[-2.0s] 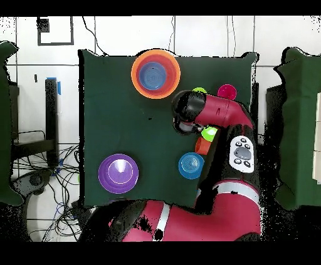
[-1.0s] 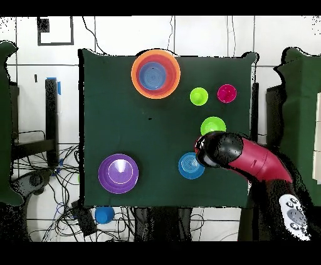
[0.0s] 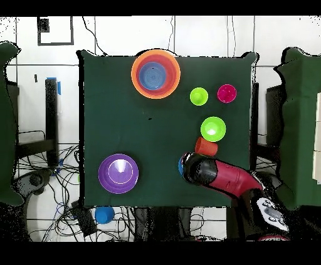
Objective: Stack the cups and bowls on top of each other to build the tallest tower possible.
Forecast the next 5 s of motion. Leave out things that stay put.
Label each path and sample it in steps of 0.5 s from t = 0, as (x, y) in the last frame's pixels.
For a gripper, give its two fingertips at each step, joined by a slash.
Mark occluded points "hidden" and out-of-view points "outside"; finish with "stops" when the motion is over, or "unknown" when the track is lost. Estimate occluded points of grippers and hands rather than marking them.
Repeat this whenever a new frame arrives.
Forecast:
small blue bowl: (192, 165) (192, 165) (188, 166) (187, 166) (187, 166) (187, 166) (187, 166) (186, 167) (185, 168) (183, 163) (178, 153)
gripper: (191, 158)/(200, 162) (186, 161)/(194, 165) (180, 168)/(188, 172) (179, 168)/(188, 172) (180, 160)/(189, 164) (176, 154)/(185, 158) (171, 157)/(179, 160) (168, 164)/(174, 166) (172, 165)/(172, 165) (172, 159)/(172, 159) (165, 153)/(165, 153)

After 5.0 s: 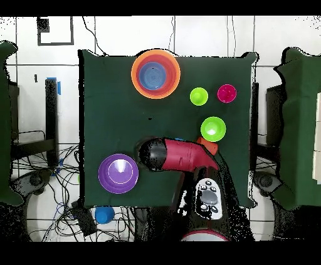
small blue bowl: (178, 152) (175, 132) (176, 108) (176, 104) (175, 107) (173, 124) (173, 132) (171, 139) (165, 139) stops
gripper: (163, 149)/(163, 149) (165, 125)/(165, 125) (167, 99)/(167, 99) (166, 97)/(166, 97) (165, 101)/(165, 101) (161, 119)/(161, 119) (160, 129)/(160, 129) (158, 137)/(159, 137) (151, 138)/(160, 141) (138, 137)/(148, 140) (140, 146)/(149, 150)

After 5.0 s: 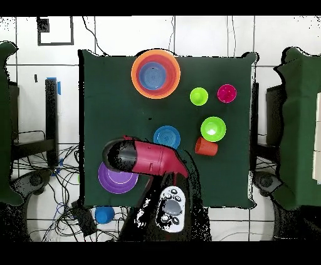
purple bowl: (118, 173) (118, 173) (118, 173) (118, 173) (118, 173) (119, 175) (118, 183) (118, 179) (122, 169) (124, 165) (125, 145)
gripper: (137, 142)/(147, 146) (149, 164)/(157, 169) (144, 175)/(153, 179) (135, 176)/(144, 180) (132, 179)/(141, 183) (132, 185)/(140, 188) (135, 188)/(136, 188) (137, 182)/(137, 182) (139, 177)/(139, 177) (141, 173)/(141, 173) (141, 154)/(141, 154)

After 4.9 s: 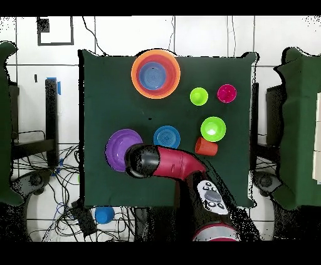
purple bowl: (125, 150) (127, 124) (124, 109) (119, 97) (120, 79) (124, 63) (133, 62) (147, 60) (156, 56) (155, 56) (147, 60)
gripper: (142, 160)/(142, 160) (144, 130)/(144, 130) (145, 113)/(145, 113) (138, 110)/(138, 110) (142, 88)/(142, 88) (146, 75)/(146, 75) (154, 73)/(154, 73) (166, 73)/(166, 73) (177, 69)/(177, 69) (171, 69)/(171, 69) (162, 74)/(162, 74)

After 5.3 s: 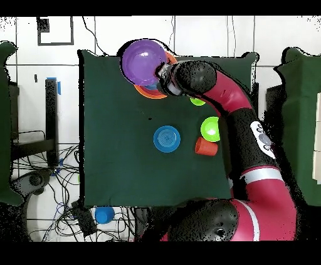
purple bowl: (144, 62) (145, 64) (147, 67) (148, 69) (150, 69) (151, 69) (153, 69) (153, 71) (152, 73) stops
gripper: (161, 75)/(161, 75) (161, 77)/(161, 77) (162, 80)/(162, 80) (163, 82)/(163, 82) (164, 82)/(164, 82) (167, 81)/(167, 81) (169, 81)/(169, 81) (169, 82)/(169, 82) (168, 85)/(168, 85) (168, 85)/(168, 85) (163, 81)/(171, 87)

